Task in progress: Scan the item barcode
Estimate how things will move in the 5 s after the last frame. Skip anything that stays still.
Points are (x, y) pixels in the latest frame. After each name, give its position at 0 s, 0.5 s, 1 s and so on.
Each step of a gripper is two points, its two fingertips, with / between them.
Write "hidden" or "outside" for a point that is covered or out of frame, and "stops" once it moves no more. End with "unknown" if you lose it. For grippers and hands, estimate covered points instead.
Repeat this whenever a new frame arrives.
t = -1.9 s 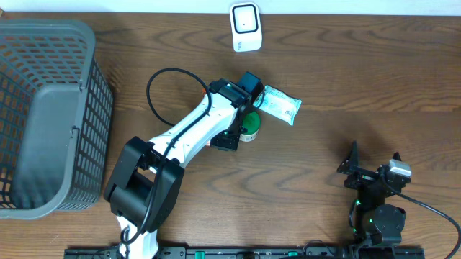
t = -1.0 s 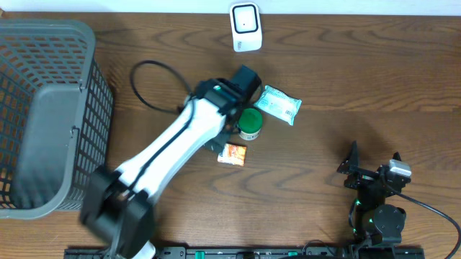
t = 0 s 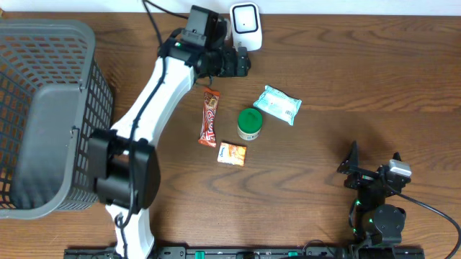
light teal wipes packet: (277, 105) (277, 105) (277, 105) (281, 106) (291, 109) (293, 113) (292, 115) (292, 115) (293, 115) (280, 107) (246, 88)
robot's left gripper: (219, 65)/(250, 64) (248, 73)/(273, 73) (248, 89)/(272, 88) (261, 101)/(286, 102) (278, 116)/(279, 116) (257, 104)/(258, 104) (238, 75)/(259, 73) (271, 100)/(296, 108) (273, 102)/(297, 108) (279, 105)/(280, 105) (218, 74)/(219, 74)

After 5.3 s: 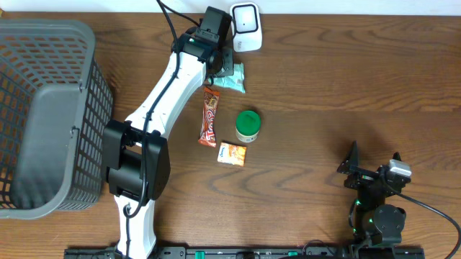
light teal wipes packet: (225, 77) (227, 86) (228, 95) (233, 101) (242, 103) (247, 104) (251, 105) (253, 105) (253, 105) (276, 102) (280, 98)
robot's left gripper: (216, 66)/(217, 66) (209, 83)/(233, 81) (194, 88)/(224, 80) (207, 99)/(233, 88) (223, 102)/(231, 98) (226, 103)/(229, 102) (223, 105)/(245, 94) (229, 110)/(254, 94) (231, 107)/(255, 90) (258, 114)/(271, 102) (274, 112)/(275, 112)

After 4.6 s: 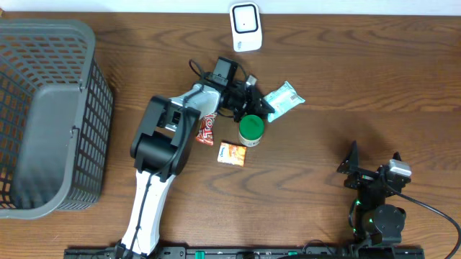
light teal wipes packet: (282, 101) (280, 98) (262, 99) (235, 102) (208, 106) (200, 107) (198, 107) stops
red candy bar: (208, 117) (208, 117) (205, 117) (198, 116) (190, 116) stops
robot's left gripper: (269, 116)/(274, 111) (273, 111)/(274, 111) (232, 100)/(233, 100) (213, 109)/(214, 109) (187, 115)/(188, 114) (180, 103)/(181, 102) (171, 104)/(173, 104) (152, 109)/(182, 95) (164, 110)/(191, 95) (171, 112)/(196, 97) (173, 108)/(198, 94)

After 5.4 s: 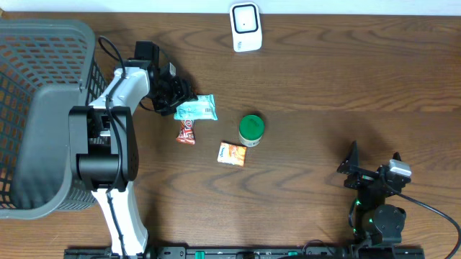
light teal wipes packet: (195, 107) (197, 108) (178, 101) (198, 104) (209, 107) (210, 110) (216, 109) (230, 102) (217, 81) (214, 57) (210, 33)
red candy bar: (188, 117) (189, 118) (166, 112) (175, 109) (180, 108) (178, 108) stops
robot's left gripper: (180, 109)/(196, 99) (187, 108)/(190, 106) (166, 99)/(169, 97) (181, 96)/(187, 94) (192, 95)/(193, 95) (190, 123)/(210, 113) (195, 120)/(215, 108) (225, 121)/(226, 121) (200, 90)/(201, 90) (195, 74)/(196, 74) (193, 47)/(194, 47)

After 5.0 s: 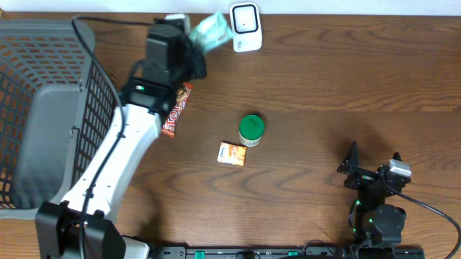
light teal wipes packet: (210, 33) (222, 22) (234, 19) (245, 22) (249, 24) (243, 23) (234, 16) (262, 18) (309, 59) (338, 104) (338, 127)
robot's left gripper: (193, 47)/(194, 47) (204, 21)/(205, 21) (220, 28)/(221, 29) (233, 14)/(234, 15) (233, 25)/(234, 25) (228, 29)/(229, 30) (217, 17)/(217, 18) (235, 7)/(236, 8) (296, 86)/(297, 87) (327, 118)/(334, 121) (308, 104)/(339, 117)
robot's right gripper: (356, 141)/(393, 152) (356, 141)/(393, 152) (356, 141)/(393, 152) (356, 141)/(393, 152) (356, 141)/(393, 152) (356, 141)/(393, 152) (356, 141)/(393, 152) (356, 141)/(393, 152) (360, 137)/(398, 147) (363, 145)/(405, 153) (360, 157)/(402, 162)

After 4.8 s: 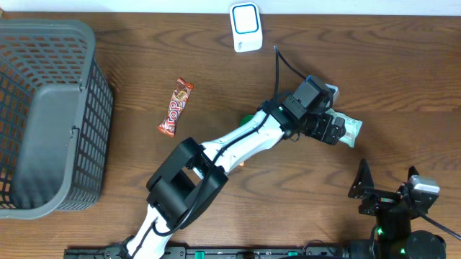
light teal wipes packet: (339, 127) (337, 127) (337, 127) (337, 127) (349, 134) (377, 146) (440, 163) (451, 168) stops
robot's left gripper: (315, 119)/(344, 131) (259, 45)/(298, 58) (142, 32)/(190, 31) (127, 42)/(174, 39) (127, 52)/(174, 50) (84, 8)/outside outside/(41, 39) outside/(23, 70) outside outside outside
robot's right gripper: (365, 158)/(408, 165) (349, 148)/(387, 154) (314, 119)/(347, 129) (320, 103)/(351, 118) (326, 120)/(342, 127) (365, 135)/(365, 135) (432, 156)/(432, 156) outside (388, 91)/(417, 111) (265, 112)/(298, 119) (238, 118)/(273, 123)

